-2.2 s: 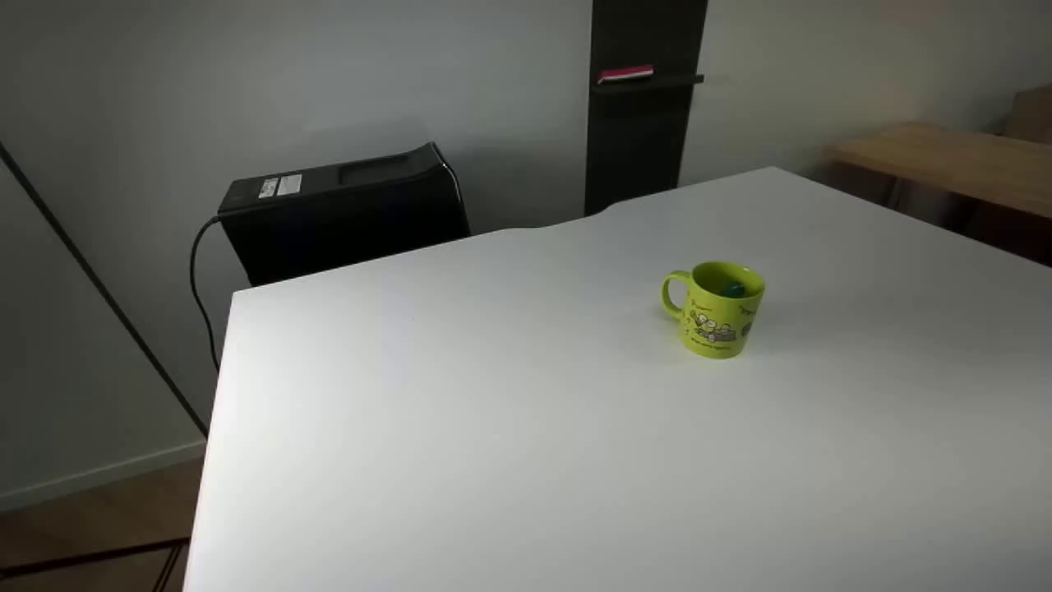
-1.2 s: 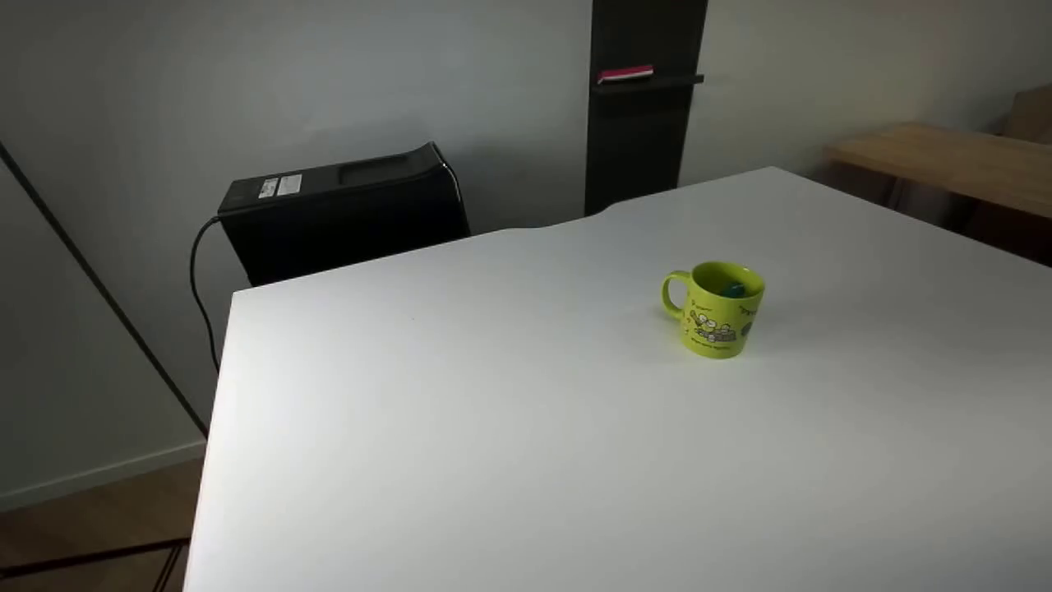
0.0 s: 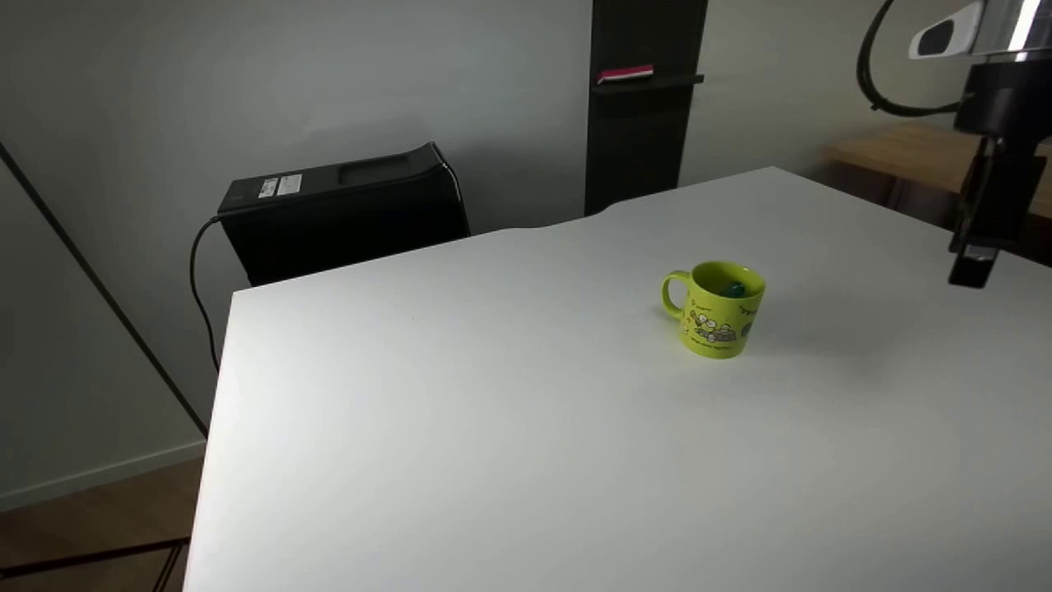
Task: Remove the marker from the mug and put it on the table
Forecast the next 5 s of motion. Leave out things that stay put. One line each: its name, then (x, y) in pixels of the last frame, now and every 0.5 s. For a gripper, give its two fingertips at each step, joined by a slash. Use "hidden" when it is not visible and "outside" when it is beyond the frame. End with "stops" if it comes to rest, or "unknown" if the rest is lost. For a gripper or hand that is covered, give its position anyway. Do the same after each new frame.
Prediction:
green-capped marker: (720, 312) (720, 312) (720, 312) (720, 312) (720, 312) (720, 312) (720, 311) (720, 310) (723, 305) (734, 290) (745, 275)
lime green cartoon mug: (718, 309) (718, 309) (718, 309) (718, 309) (718, 309) (718, 309) (719, 308) (720, 307) (722, 304) (728, 298) (735, 293)
gripper: (969, 249)/(972, 279) (831, 271)/(830, 308) (775, 264)/(775, 304) (760, 257)/(758, 298) (754, 256)/(748, 297) (745, 265)/(735, 306) (738, 263)/(726, 305) (736, 253)/(722, 296) (740, 266)/(730, 292) (761, 272)/(756, 283) (773, 262)/(767, 272)

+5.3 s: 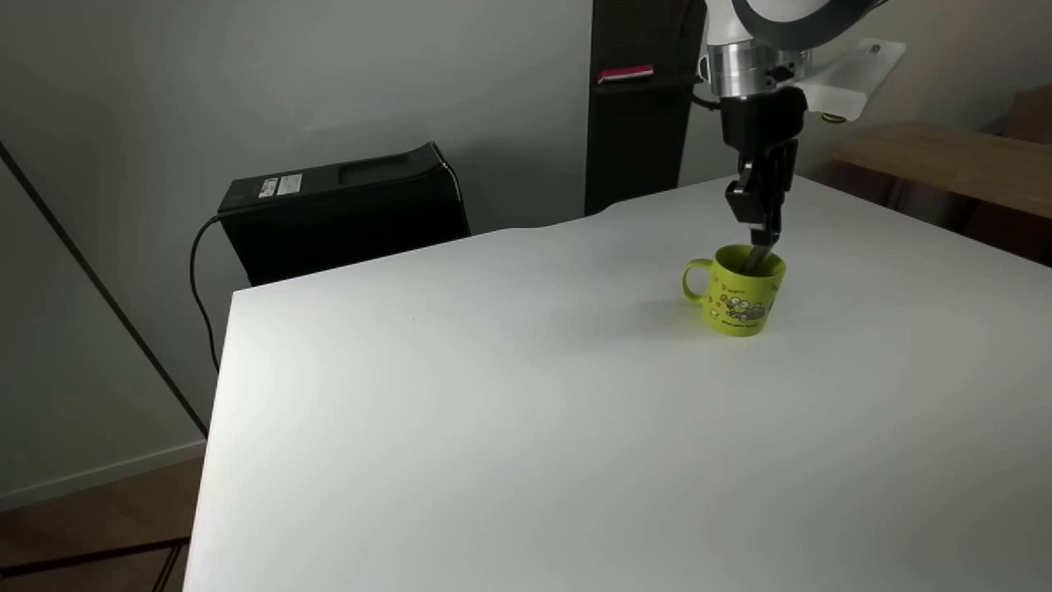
green-capped marker: (751, 266) (764, 210) (744, 226) (717, 261) (689, 295) (710, 338) (750, 387) (775, 412) (772, 406) (769, 401) (763, 396)
gripper: (768, 234)/(761, 244) (772, 180)/(763, 187) (802, 119)/(790, 122) (767, 165)/(759, 166) (710, 259)/(703, 266) (726, 318)/(720, 331) (792, 377)/(789, 392) (866, 430)/(864, 445) (888, 419)/(886, 432) (854, 419)/(852, 432) (802, 392)/(797, 404)

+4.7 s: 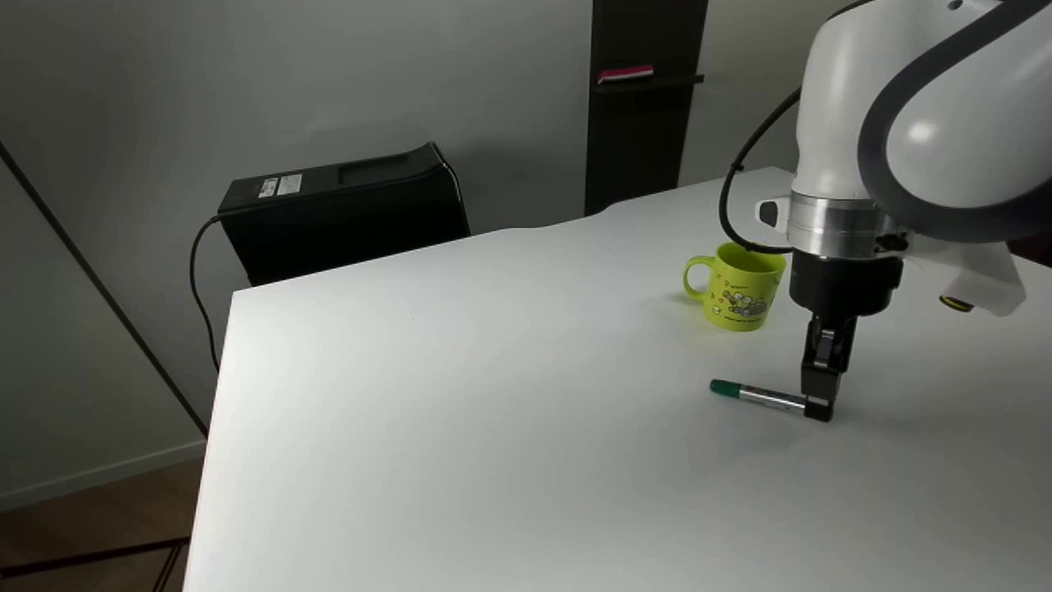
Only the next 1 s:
gripper: (822, 403)/(818, 416) (801, 389)/(795, 407) (823, 370)/(809, 412)

